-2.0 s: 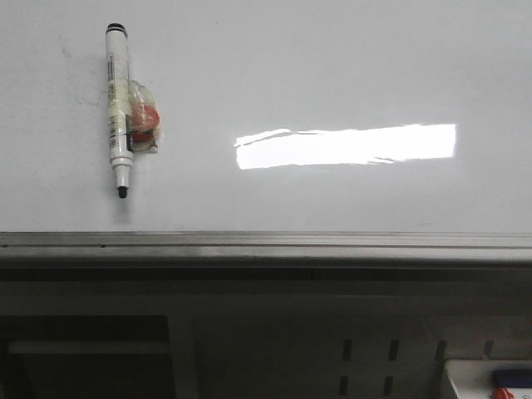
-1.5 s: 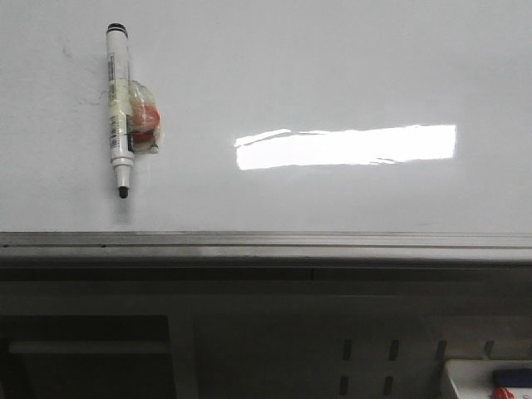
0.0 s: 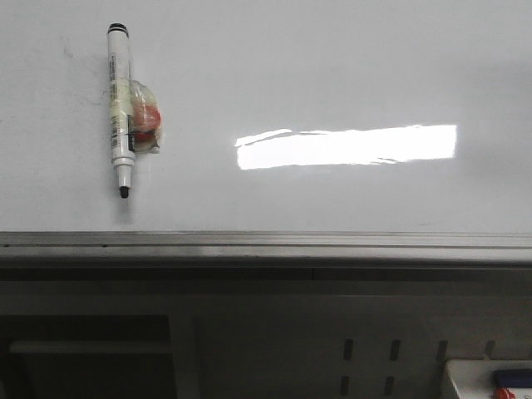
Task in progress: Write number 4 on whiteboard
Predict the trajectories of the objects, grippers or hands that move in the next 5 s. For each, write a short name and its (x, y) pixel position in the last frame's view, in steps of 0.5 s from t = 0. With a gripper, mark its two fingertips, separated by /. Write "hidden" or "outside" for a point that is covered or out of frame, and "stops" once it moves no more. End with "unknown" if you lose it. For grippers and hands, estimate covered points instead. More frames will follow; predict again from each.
white marker with taped red magnet: (125, 111) (125, 111) (125, 111) (119, 91) (109, 56) (99, 21) (96, 6) (87, 3) (73, 0) (229, 10) (355, 20)
left gripper: outside outside (136, 155)/(93, 46) (116, 142)/(78, 40) (84, 120)/(52, 30) (52, 98)/(26, 20) (41, 89)/(18, 16) (37, 81)/(12, 10) (28, 70)/(2, 2) outside outside
right gripper: outside outside outside outside outside outside (81, 18)/(83, 0) outside outside outside (345, 15)/(347, 4)

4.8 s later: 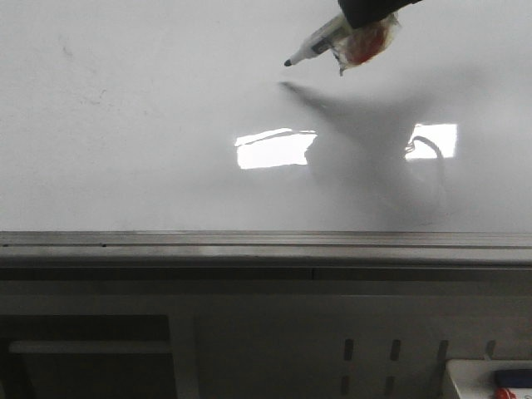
white marker with taped red magnet: (359, 25) (349, 12) (318, 36) (248, 106) (357, 97) hidden hidden (355, 0) (346, 6) (342, 22) (341, 87)
right gripper: (349, 18)/(351, 7) (339, 11)/(341, 0) (307, 29)/(311, 18) (233, 101)/(241, 88) (347, 88)/(352, 77) outside outside outside outside (335, 10)/(338, 6) (332, 73)/(337, 63)

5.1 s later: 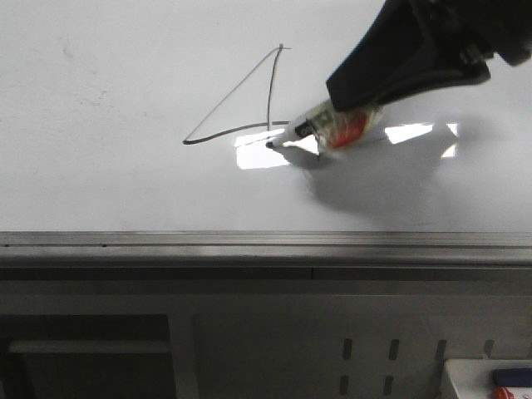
white marker with taped red magnet: (343, 111) (332, 59) hidden (195, 0) hidden hidden hidden (116, 21) (115, 46) (118, 38) (133, 81)
left gripper: outside outside outside outside (35, 9)/(15, 0) (37, 12)/(30, 0) outside (151, 81)/(140, 25) (146, 101)/(157, 45) (149, 94)/(163, 37) (180, 91)/(173, 28)
right gripper: (332, 98)/(338, 87) (325, 43)/(331, 34) outside outside outside outside outside outside outside outside outside

